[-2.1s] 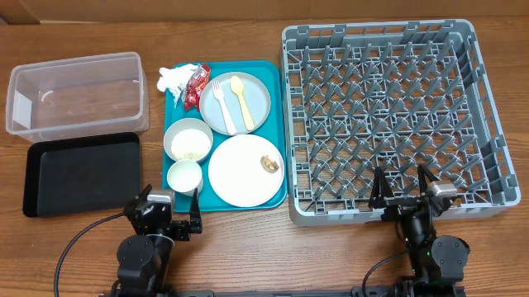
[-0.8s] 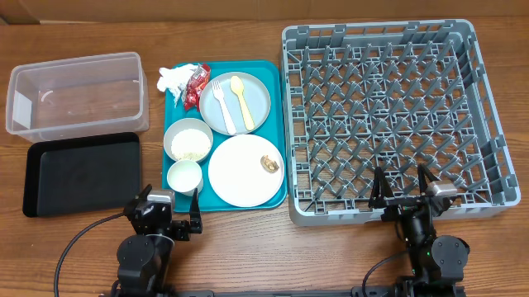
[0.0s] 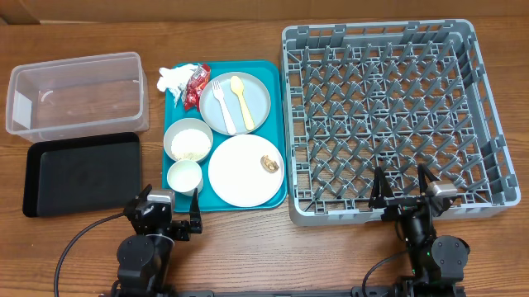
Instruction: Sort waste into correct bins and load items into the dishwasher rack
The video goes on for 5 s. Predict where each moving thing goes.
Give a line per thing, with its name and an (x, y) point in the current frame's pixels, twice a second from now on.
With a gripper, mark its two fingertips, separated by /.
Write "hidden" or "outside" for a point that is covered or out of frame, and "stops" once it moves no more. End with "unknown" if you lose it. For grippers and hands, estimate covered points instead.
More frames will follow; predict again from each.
white cup: (185, 177) (185, 177) (185, 177) (185, 177) (186, 173) (188, 166) (191, 146) (196, 100) (215, 92) (244, 102) (245, 101)
robot's left gripper: (151, 187)/(194, 190) (131, 173)/(183, 181) (129, 157)/(182, 156) (131, 173)/(173, 164) (160, 178)/(178, 174) (172, 175)/(173, 175) (167, 135)/(167, 135) (178, 99)/(178, 99) (200, 95)/(200, 95) (222, 103)/(222, 103) (224, 98)/(224, 98)
robot's right gripper: (378, 167)/(419, 164) (377, 172)/(415, 161) (374, 141)/(412, 149) (365, 142)/(401, 154) (365, 142)/(400, 154) (365, 139)/(401, 151) (368, 134)/(405, 142) (342, 135)/(354, 121) (292, 133)/(282, 109) (255, 115)/(258, 100) (257, 117)/(254, 98)

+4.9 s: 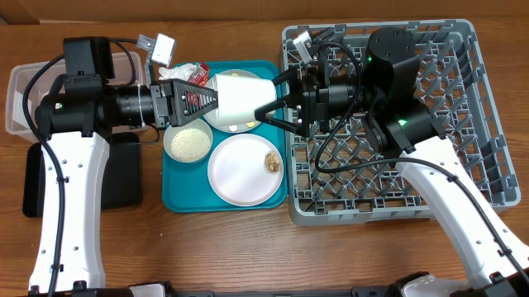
white cup: (246, 101) (242, 101) (241, 101) (240, 103) (238, 97) (254, 87) (320, 62) (409, 118) (436, 137) (428, 140) (422, 143)
robot's left gripper: (223, 98)/(223, 98) (224, 98)/(224, 98) (224, 98)/(224, 98) (224, 97)/(224, 99) (203, 91)/(210, 92) (167, 87)/(188, 89) (131, 103)/(162, 102) (127, 117)/(160, 113) (126, 117)/(161, 113) (125, 117)/(161, 114) (122, 119)/(163, 117)
robot's right gripper: (256, 116)/(254, 96) (260, 120)/(253, 97) (260, 117)/(252, 93) (257, 112)/(252, 92) (256, 107)/(252, 87) (266, 91)/(265, 73) (326, 67)/(347, 69) (415, 113)/(445, 123) (447, 117)/(472, 133) (426, 119)/(456, 138) (401, 60)/(440, 74)

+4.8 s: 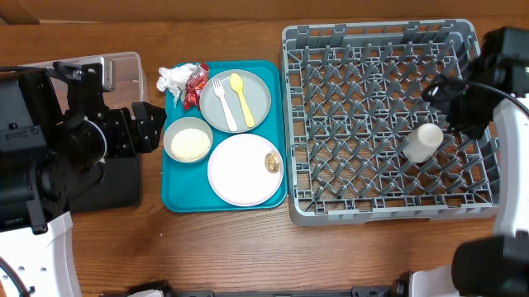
robot's left gripper: (124, 118)/(163, 113) (149, 132)/(179, 131) (152, 159)/(179, 158) (163, 150)/(187, 149) (166, 145)/(191, 144) (115, 161)/(157, 152) (97, 183)/(151, 170) stops
robot's right gripper: (419, 100)/(453, 121) (353, 78)/(394, 77) (303, 103)/(338, 100) (305, 105)/(343, 101) (285, 67)/(315, 62) (229, 110)/(251, 100) (234, 104)/(252, 96) (243, 102)/(250, 99) (241, 93)/(249, 89) (242, 91)/(254, 86) (243, 99)/(254, 95)

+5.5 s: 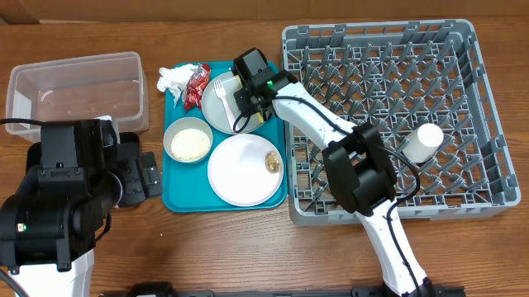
yellow plastic spoon: (250, 95) (269, 73) (296, 94) (295, 114) stops
white plastic fork: (226, 106) (226, 106) (226, 106) (226, 106) (226, 106) (226, 106) hidden (266, 136) (263, 148) (261, 158) (261, 158)
robot's right gripper: (249, 99)/(251, 99) (276, 62)/(278, 62) (293, 97)/(305, 96) (233, 79)/(248, 74) (222, 110)/(234, 104) (229, 108)/(233, 106) (237, 101)/(241, 99) (274, 75)/(278, 74) (254, 110)/(266, 109) (261, 142)/(274, 143) (259, 145)/(271, 146)

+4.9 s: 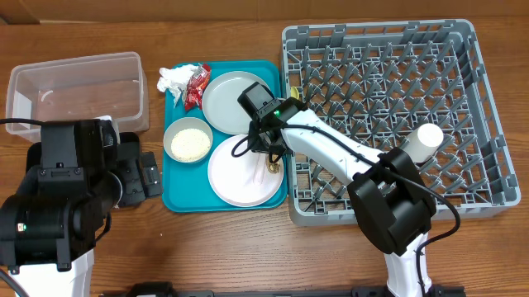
white plastic fork: (261, 158) (261, 158) (258, 158) (257, 158) (258, 161) (253, 148) (281, 114) hidden hidden hidden hidden
robot's right gripper: (259, 145)/(271, 146) (260, 150)/(271, 151) (253, 156)/(266, 155) (250, 152)/(263, 152) (253, 153)/(262, 154) (248, 136)/(251, 136) (282, 102)/(284, 102) (290, 97)/(310, 96) (274, 93)/(305, 90) (222, 161)/(246, 151) (231, 112)/(256, 107)

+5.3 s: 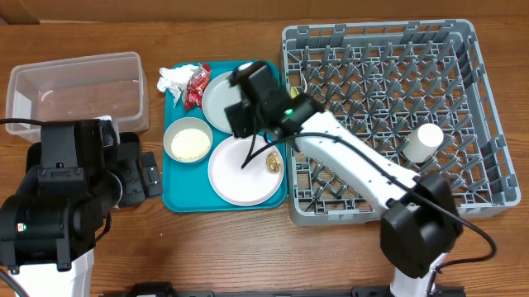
robot's left gripper: (98, 182)/(152, 169) (98, 182)/(152, 169) (98, 182)/(152, 169) (93, 173)/(148, 160) (119, 165)/(170, 156) (169, 187)/(205, 175) (204, 190)/(219, 182) (213, 186)/(213, 186) (212, 188)/(212, 188) (209, 183)/(209, 183) (204, 178)/(204, 178)
robot's right gripper: (228, 121)/(250, 110) (222, 131)/(237, 112) (227, 175)/(245, 158) (222, 181)/(242, 166) (217, 177)/(240, 163) (262, 120)/(295, 113) (282, 115)/(315, 111) (283, 117)/(315, 114) stops

